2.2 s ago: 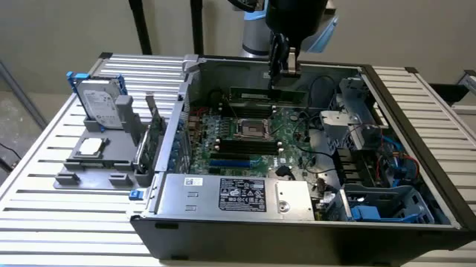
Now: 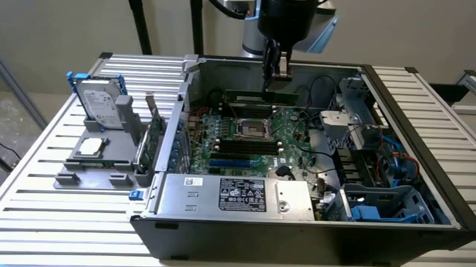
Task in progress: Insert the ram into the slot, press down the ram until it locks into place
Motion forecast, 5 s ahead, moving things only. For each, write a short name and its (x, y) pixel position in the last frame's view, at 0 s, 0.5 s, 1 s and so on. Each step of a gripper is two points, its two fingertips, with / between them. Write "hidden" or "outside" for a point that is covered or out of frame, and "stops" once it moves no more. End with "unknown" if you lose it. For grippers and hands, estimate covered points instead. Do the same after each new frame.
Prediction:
green RAM stick: (261, 97) (256, 99) (251, 100) (250, 103) (250, 106) (250, 109) (250, 113) (250, 116) (250, 119) (250, 124) (251, 128)
gripper: (269, 93)/(269, 94) (263, 93)/(263, 95) (258, 95)/(259, 96) (257, 98)/(257, 99) (257, 102)/(257, 103) (256, 105)/(256, 106) (256, 108)/(256, 109) (255, 112)/(255, 113) (255, 115)/(255, 116) (256, 119)/(256, 120) (256, 123)/(256, 124)

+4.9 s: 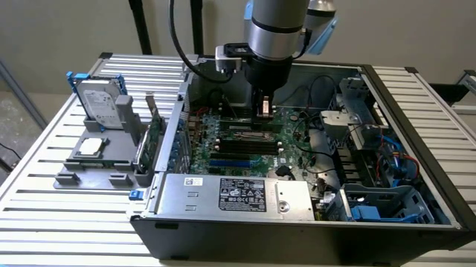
green RAM stick: (251, 127) (251, 131) (251, 135) (250, 138) (250, 142) stops
gripper: (256, 122)/(256, 123) (256, 126)/(256, 127) (256, 130)/(256, 131) (255, 133)/(256, 134) (255, 136)/(255, 137) stops

